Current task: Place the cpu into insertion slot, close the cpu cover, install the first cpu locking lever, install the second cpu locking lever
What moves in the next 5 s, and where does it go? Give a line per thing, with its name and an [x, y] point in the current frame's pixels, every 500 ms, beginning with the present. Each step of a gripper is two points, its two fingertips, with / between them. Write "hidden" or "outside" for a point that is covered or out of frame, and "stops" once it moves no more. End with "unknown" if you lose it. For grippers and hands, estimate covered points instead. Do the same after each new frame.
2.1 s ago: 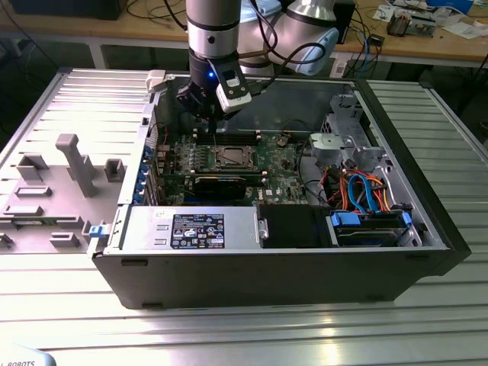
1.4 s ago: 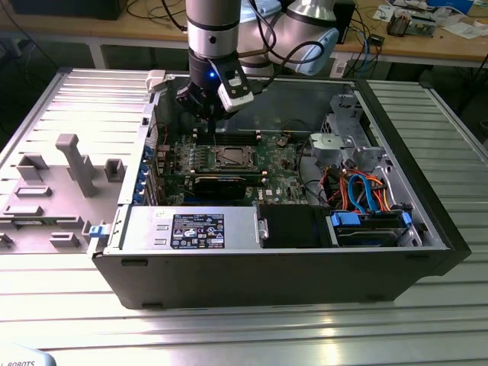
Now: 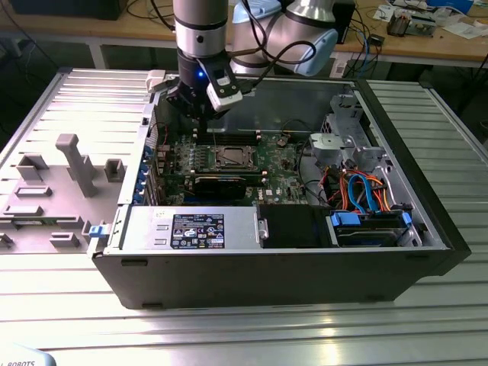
thin metal CPU locking lever: [214, 134] [214, 134] [214, 134] [214, 134] [214, 134] [214, 134] [215, 134] [217, 134] [220, 134] [223, 136] [227, 137]
gripper: [204, 132]/[203, 132] [203, 128]/[203, 128] [204, 127]/[204, 127] [205, 127]/[204, 127] [205, 125]/[204, 125] [206, 125]/[205, 125] [208, 125]/[208, 125] [212, 125]/[211, 125] stops

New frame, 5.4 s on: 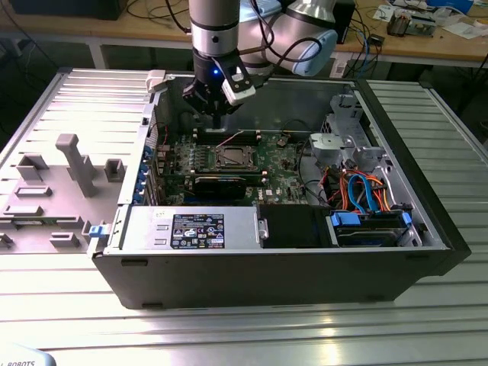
gripper: [217, 127]/[217, 127] [221, 128]/[220, 128] [222, 131]/[222, 131] [222, 131]/[222, 131] [222, 131]/[222, 131] [222, 131]/[222, 131] [227, 132]/[226, 132] [228, 133]/[228, 133] stops

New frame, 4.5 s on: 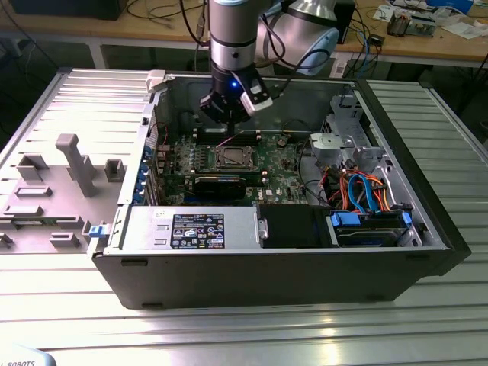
gripper: [230, 134]/[230, 134] [231, 134]/[231, 134] [233, 135]/[233, 135] [236, 136]/[236, 136] [238, 138]/[238, 138] [241, 140]/[240, 140] stops

